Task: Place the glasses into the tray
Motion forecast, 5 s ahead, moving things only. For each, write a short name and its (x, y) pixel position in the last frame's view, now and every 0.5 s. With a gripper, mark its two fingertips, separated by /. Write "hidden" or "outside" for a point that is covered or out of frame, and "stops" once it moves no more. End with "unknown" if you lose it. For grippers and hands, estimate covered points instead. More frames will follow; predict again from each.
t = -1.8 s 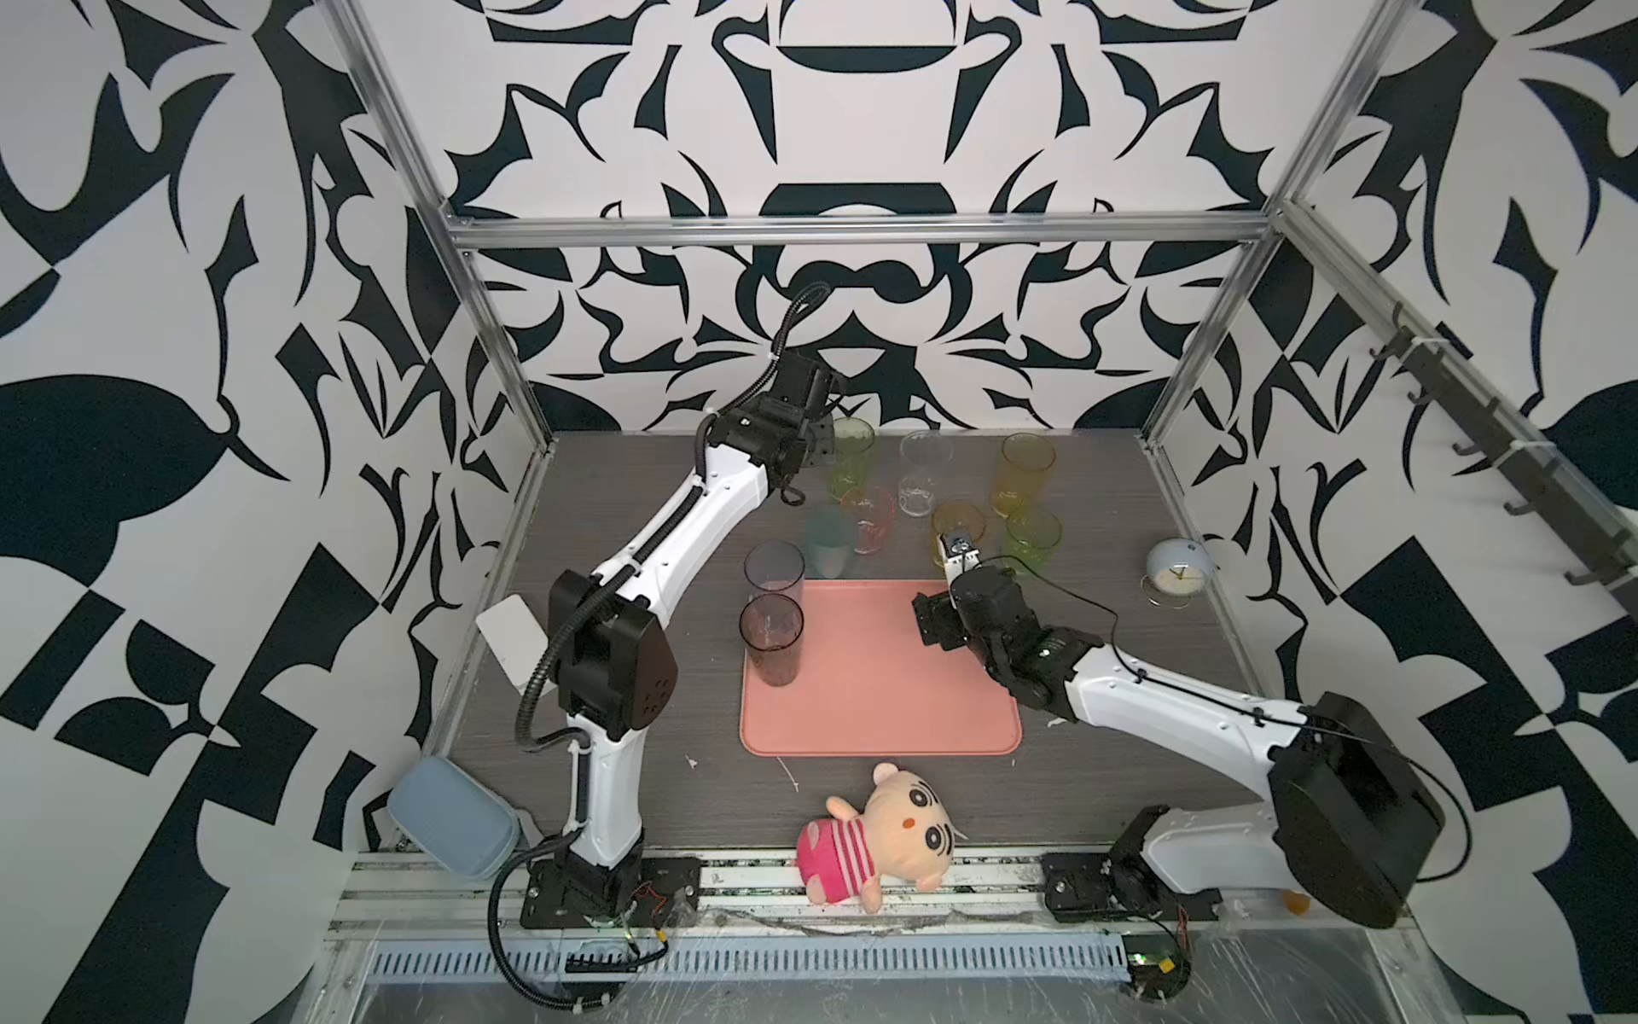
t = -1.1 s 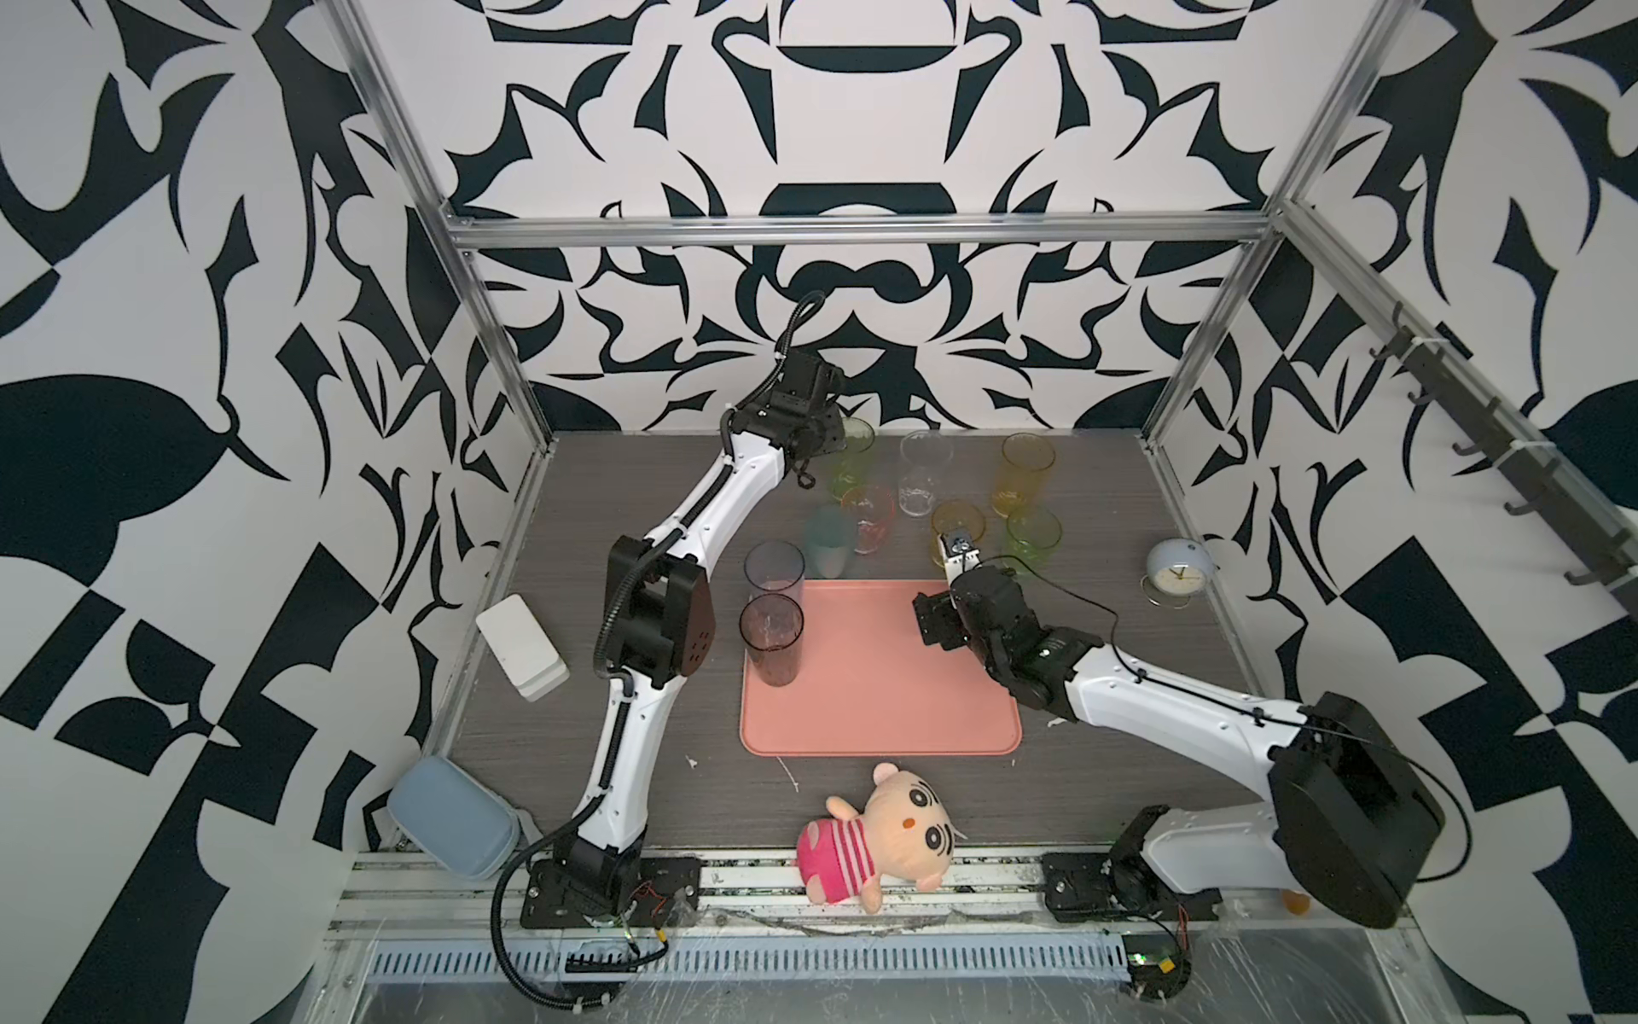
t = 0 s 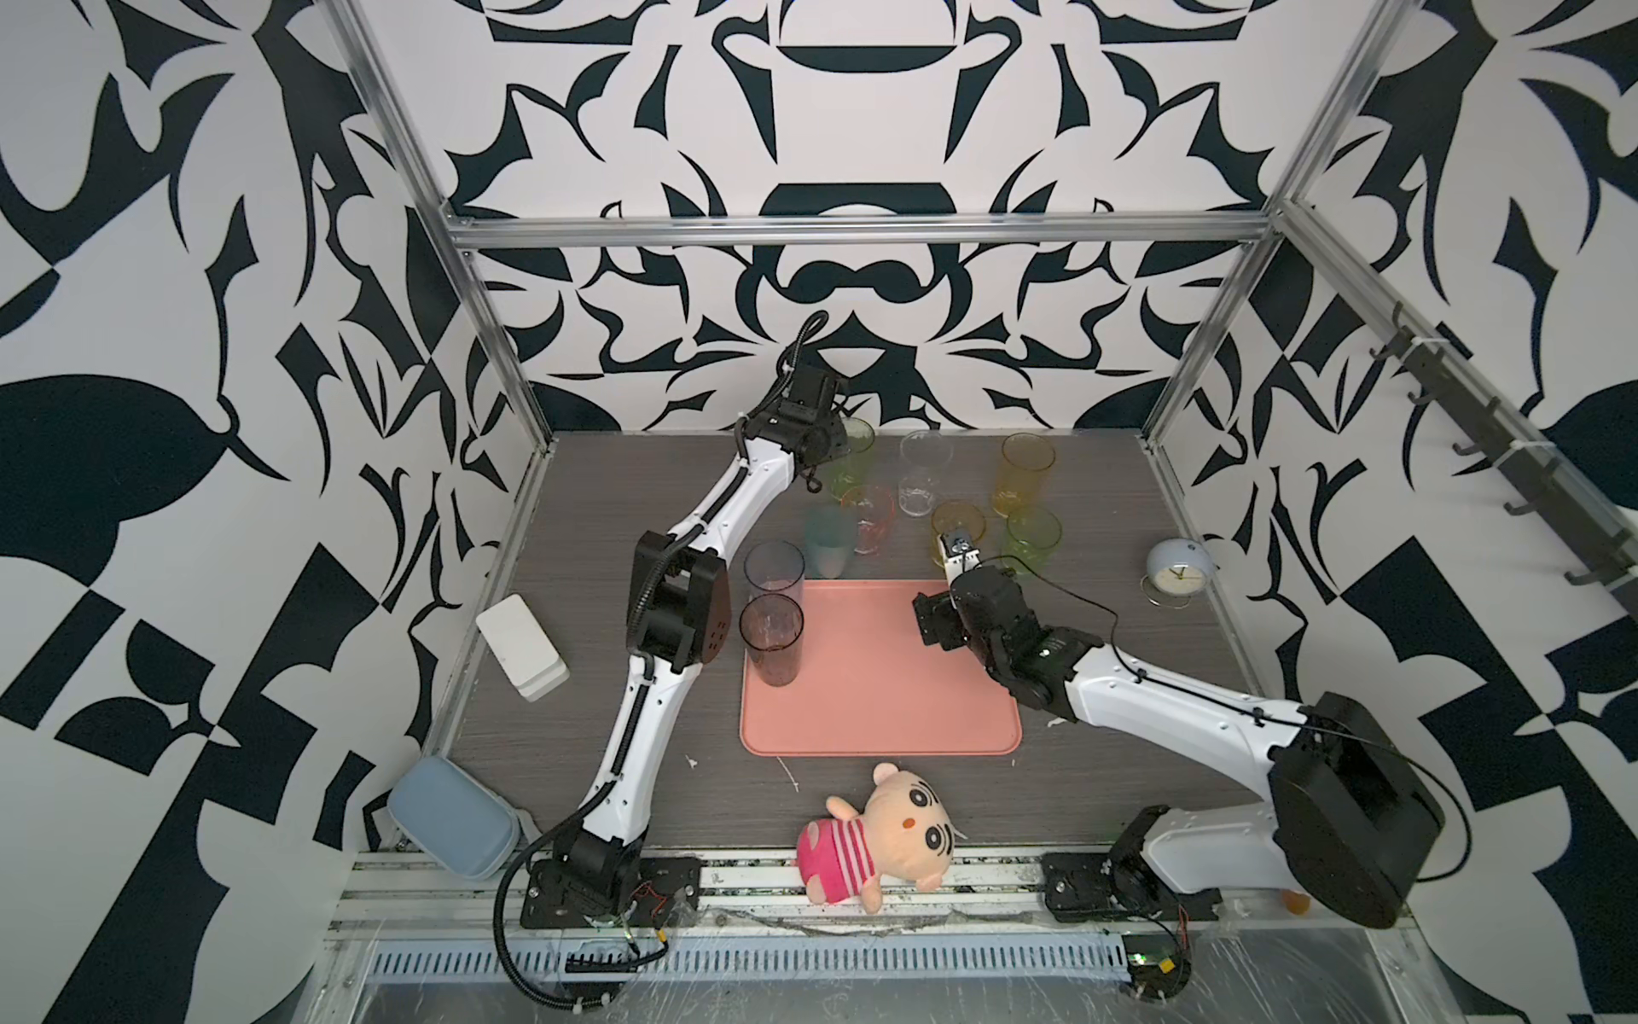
tall green glass: (847, 458) (847, 458) (842, 461) (832, 456) (809, 453) (758, 451) (709, 474) (676, 527) (671, 607) (695, 664) (734, 689)
robot's left gripper: (811, 441)/(832, 434) (810, 441)/(825, 435) (812, 447)/(822, 443) (810, 453)/(814, 451) (788, 454)/(792, 452) (726, 449)/(731, 448) (677, 476)/(682, 475) (637, 530)/(642, 528) (631, 606)/(637, 605) (655, 659)/(661, 658) (702, 679)/(707, 679)

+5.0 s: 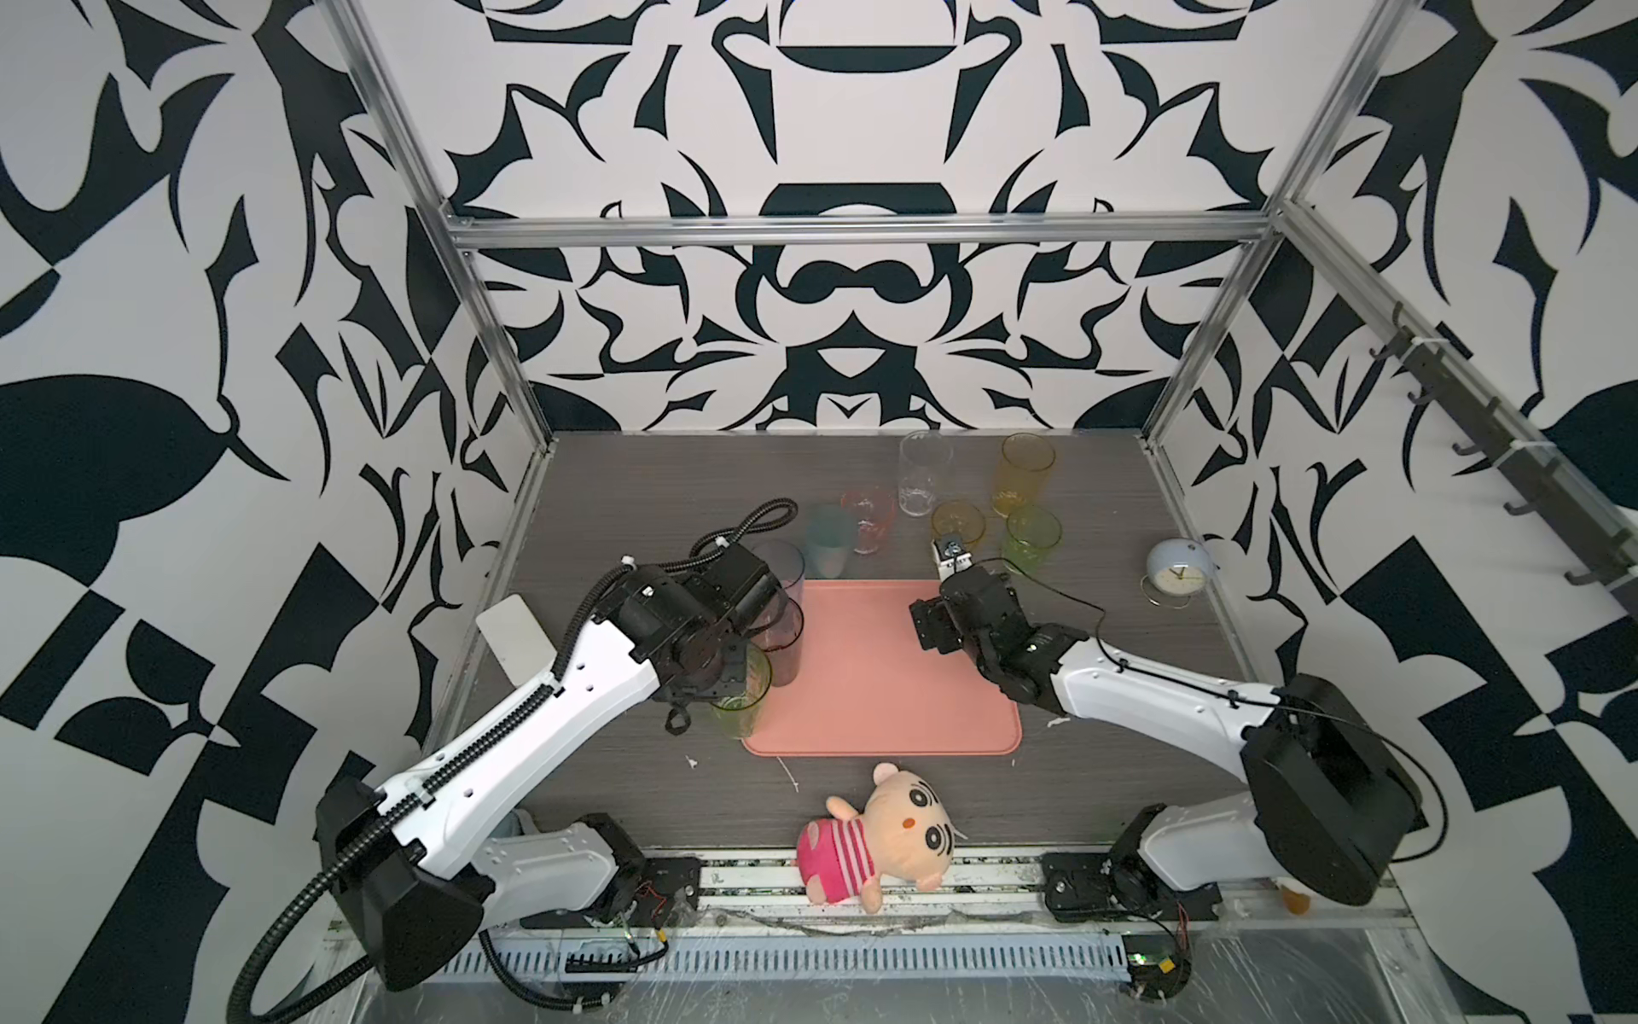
tall green glass: (734, 689) (760, 689) stops
robot's left gripper: (702, 679)/(707, 679) (725, 680)/(731, 680) (738, 682)/(743, 682) (740, 687)/(746, 687) (739, 687)/(747, 687) (737, 679)/(754, 679) (737, 678)/(748, 678) (732, 679)/(749, 679) (720, 645)/(752, 645) (637, 619)/(693, 613) (625, 626)/(688, 625)
robot's right gripper: (920, 603)/(979, 583) (920, 603)/(979, 583) (920, 603)/(980, 583) (919, 601)/(979, 581) (920, 602)/(979, 581) (920, 601)/(979, 581) (920, 601)/(980, 581) (921, 601)/(980, 581) (918, 588)/(979, 569) (901, 523)/(968, 508) (916, 457)/(982, 451)

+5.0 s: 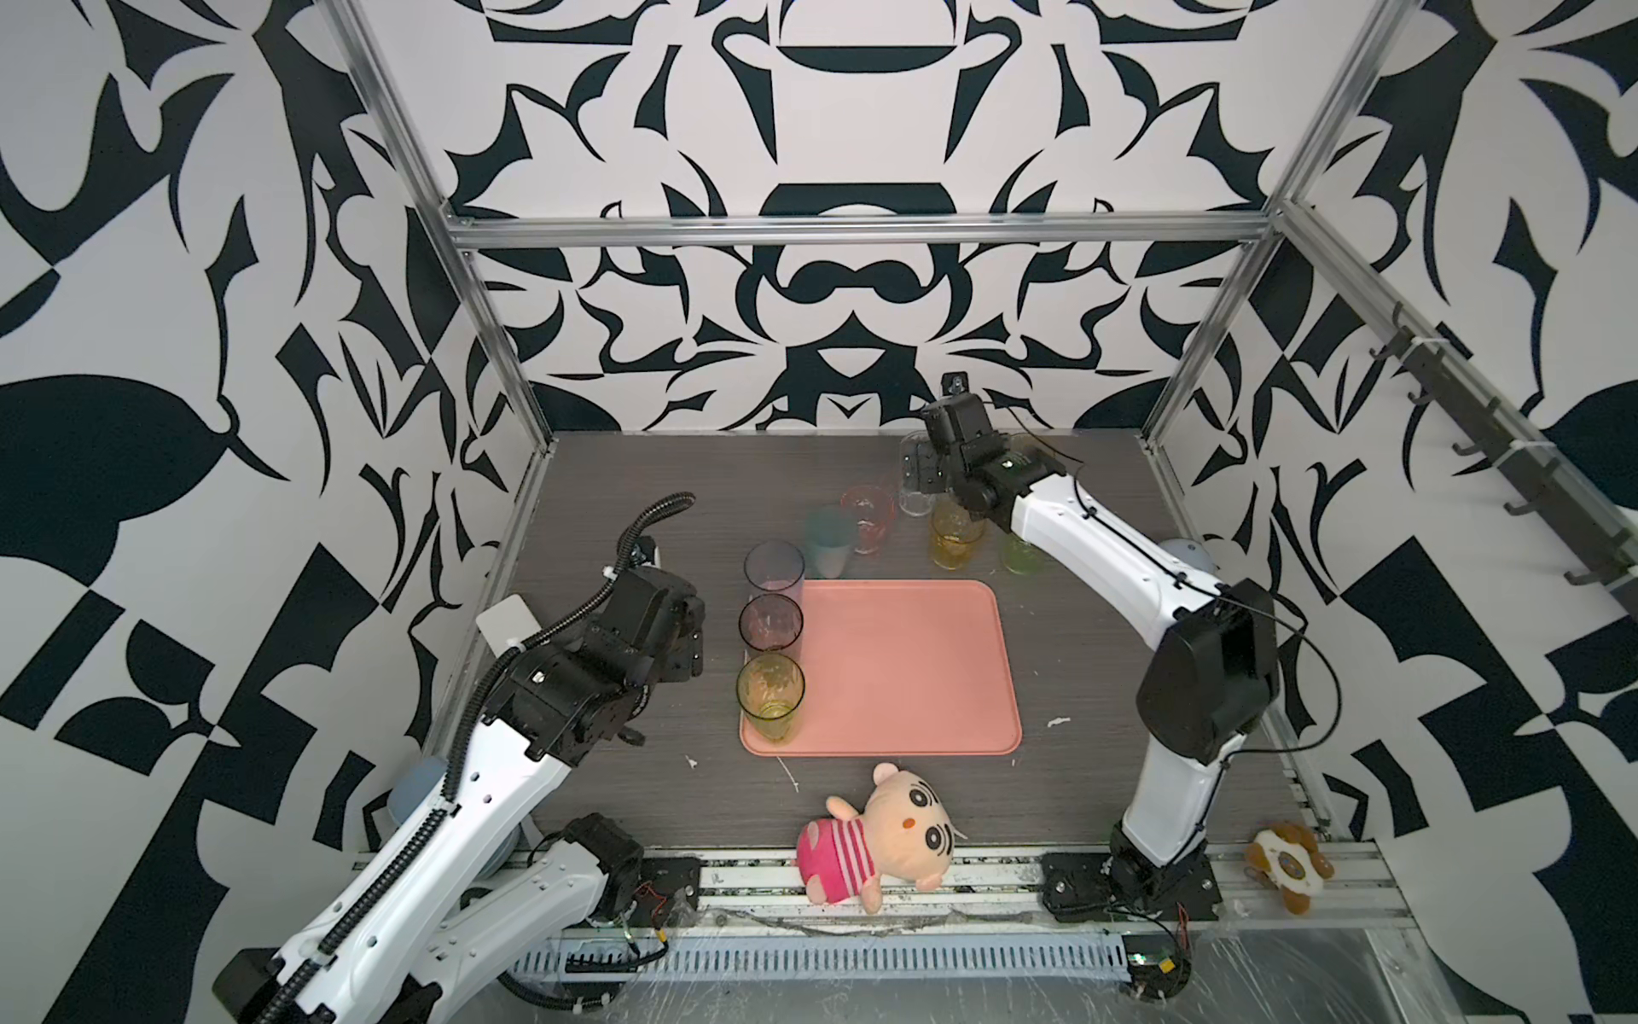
tall clear glass: (919, 474) (919, 474) (919, 474) (919, 474) (919, 474) (919, 474) (919, 467) (919, 453) (934, 438) (914, 472) (875, 543)
robot's right gripper: (918, 456)/(984, 450) (932, 430)/(992, 430) (926, 443)/(976, 443) (938, 450)/(962, 450) (946, 449)/(953, 449) (944, 449)/(954, 450) (945, 451)/(949, 451) (948, 444)/(950, 444) (968, 424)/(969, 424) (940, 465)/(941, 465) (906, 527)/(907, 527)

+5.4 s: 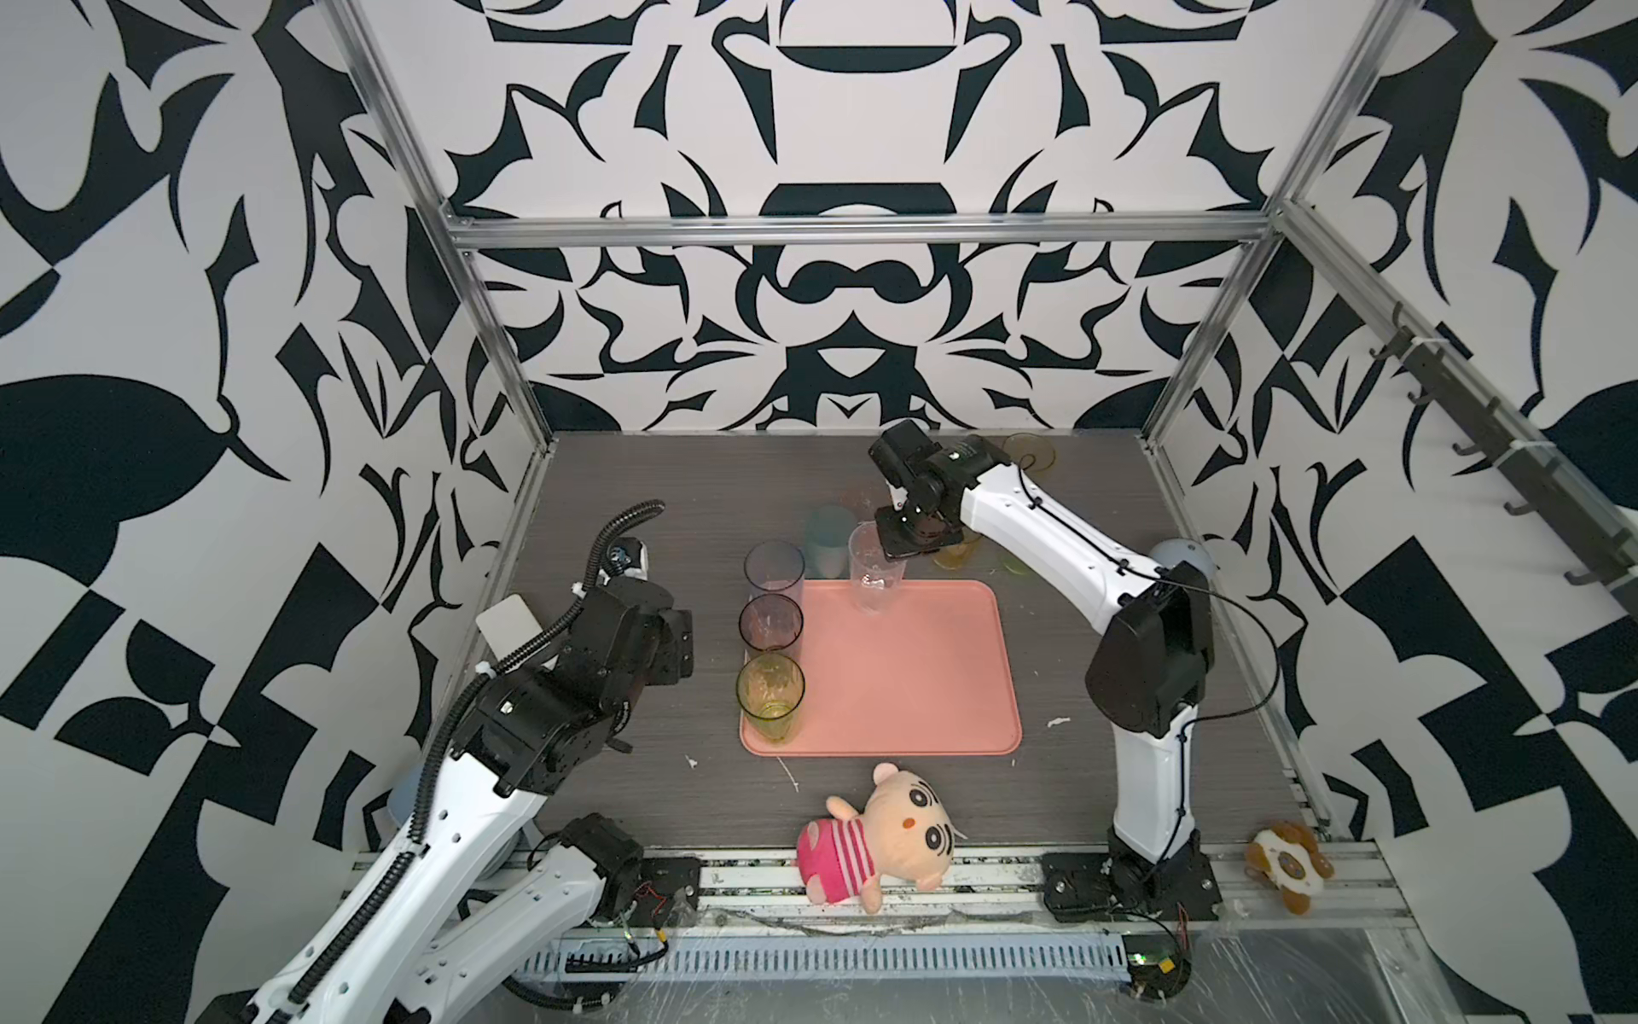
robot's right gripper: (903, 548)/(905, 548) (900, 553)/(901, 553) (901, 558)/(903, 557) (900, 559)/(904, 558) (891, 561)/(913, 557) (887, 509)/(911, 502) (855, 493)/(877, 484) (839, 507)/(859, 497) (833, 518)/(852, 508) stops

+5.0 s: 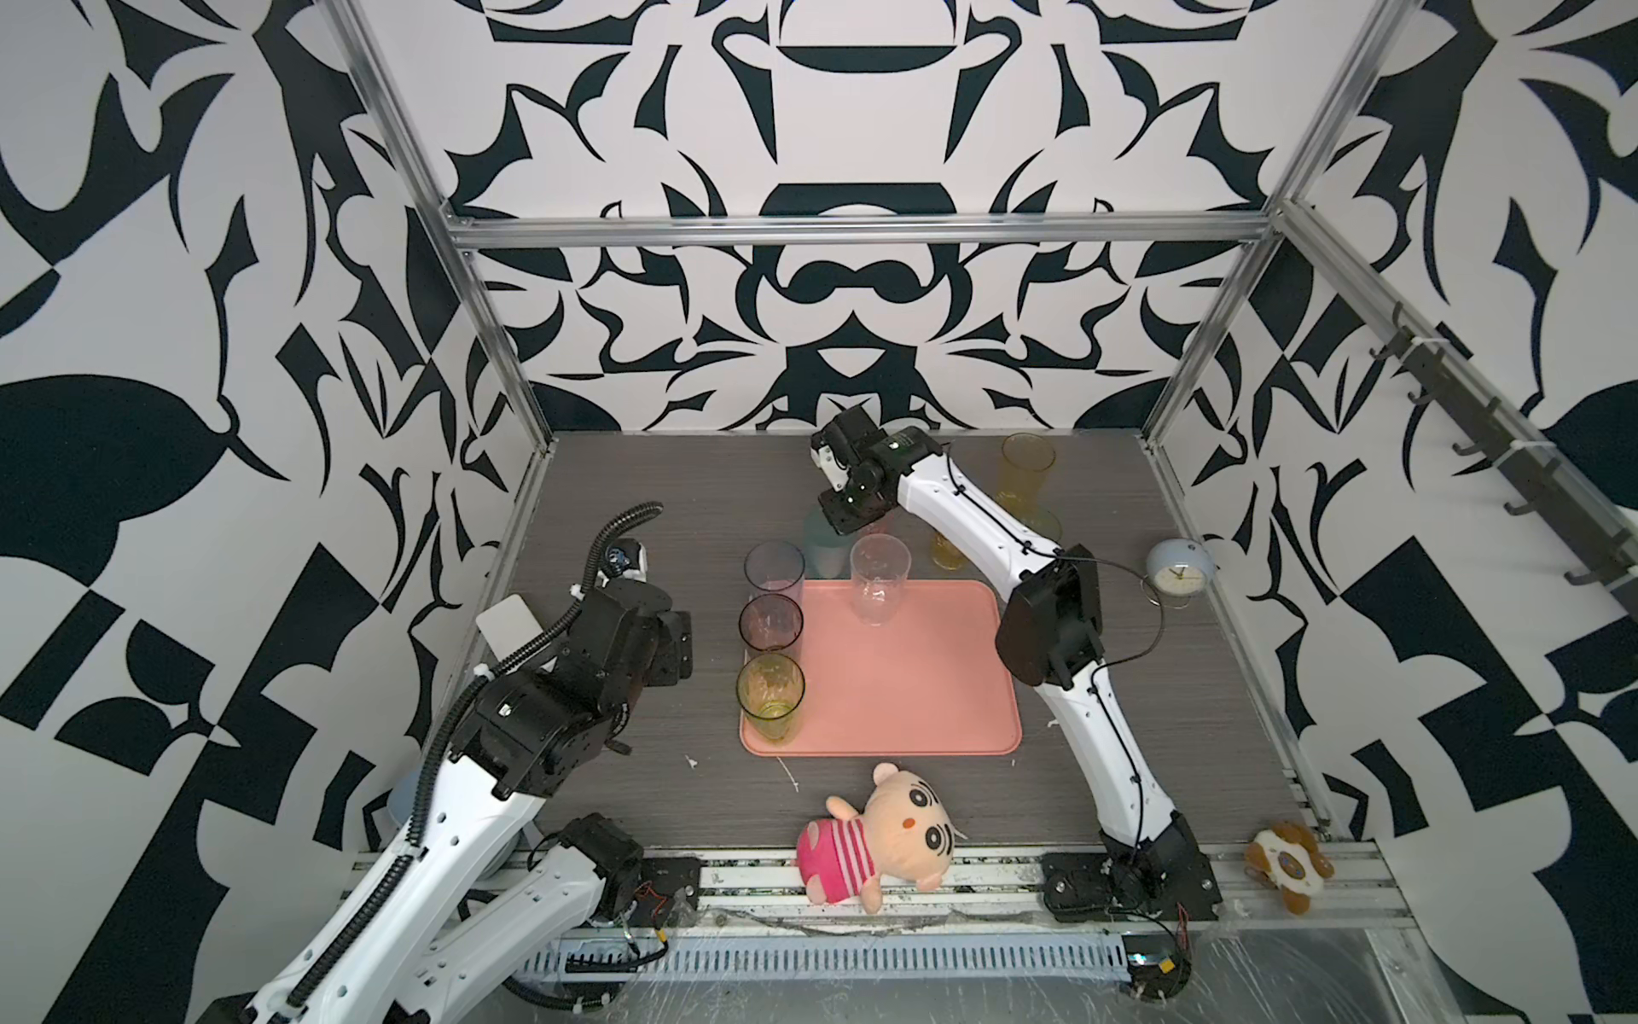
frosted teal glass: (827, 538) (821, 535) (819, 527) (818, 517) (840, 479) (885, 456) (939, 488) (970, 542) (962, 604) (924, 637) (901, 653)
robot's right gripper: (835, 521)/(844, 516) (837, 520)/(840, 518) (837, 515)/(838, 514) (838, 506)/(839, 506) (861, 467)/(863, 467) (913, 446)/(914, 445) (970, 471)/(971, 470) (1006, 531)/(1008, 531) (995, 600)/(996, 599) (956, 629)/(957, 628) (934, 643)/(935, 643)

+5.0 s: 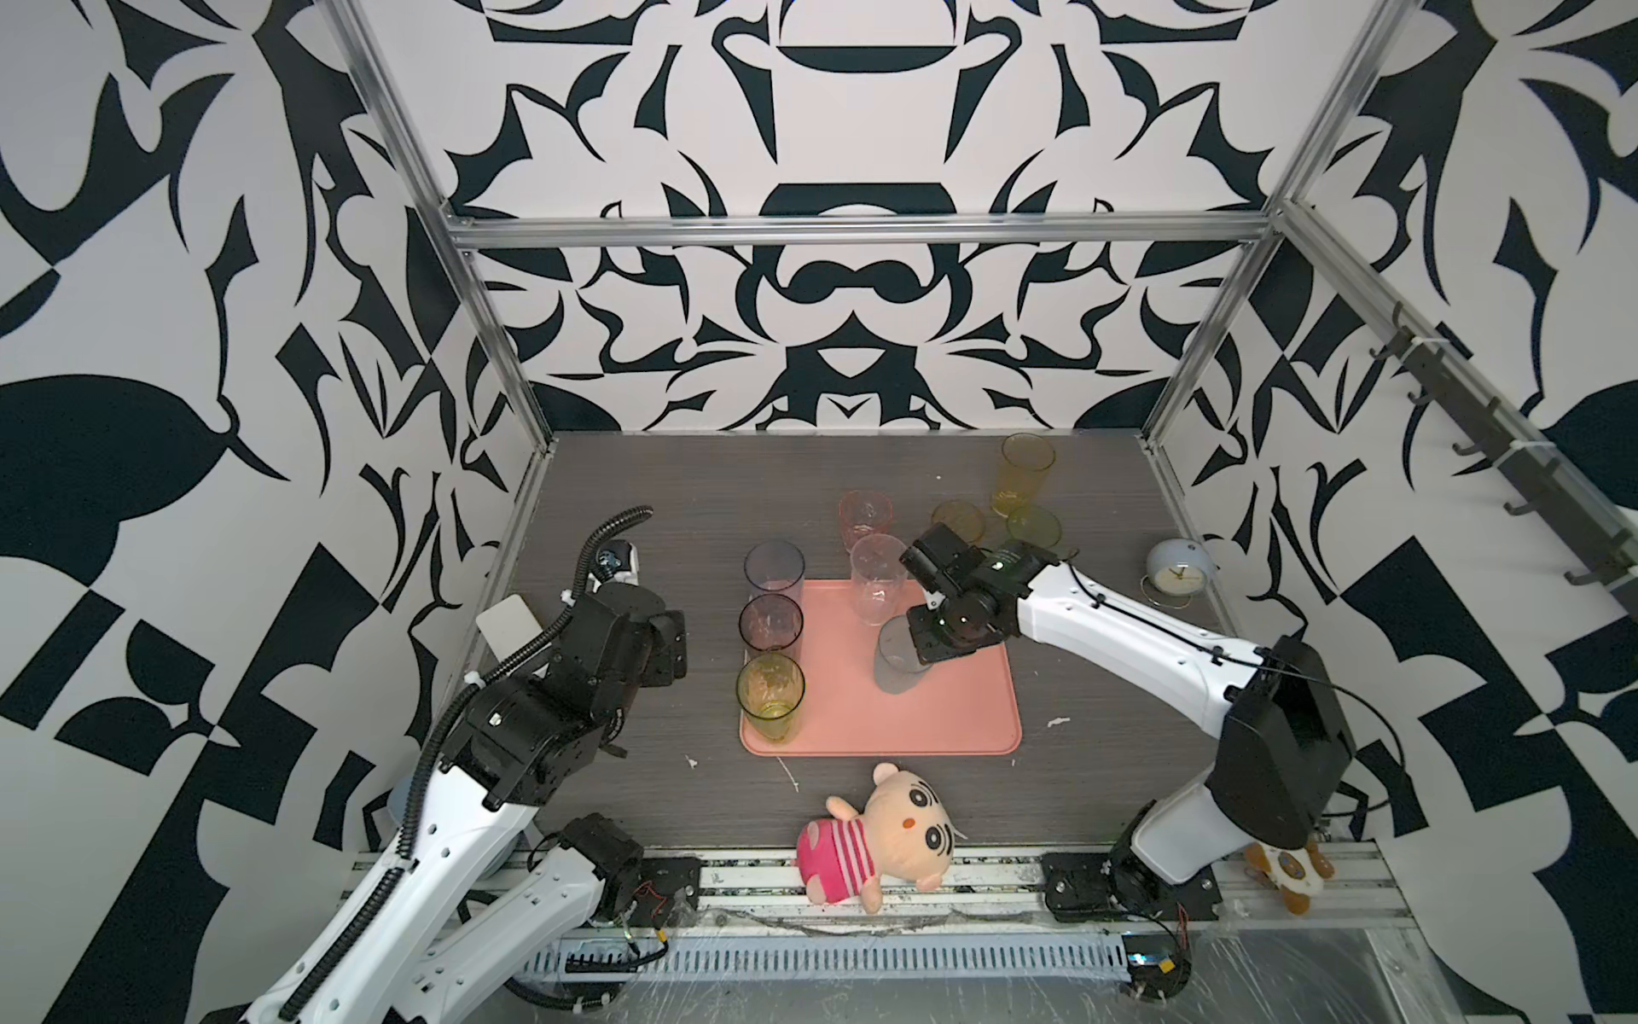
robot's right gripper: (934, 643)/(935, 643) (920, 635)/(921, 635) (918, 635)/(919, 635) (905, 631)/(915, 628) (896, 632)/(919, 626) (926, 562)/(952, 558) (1022, 475)/(1056, 481) (1055, 454)/(1087, 464) (1046, 452)/(1075, 462) (1042, 461)/(1060, 468) (1042, 463)/(1052, 467)

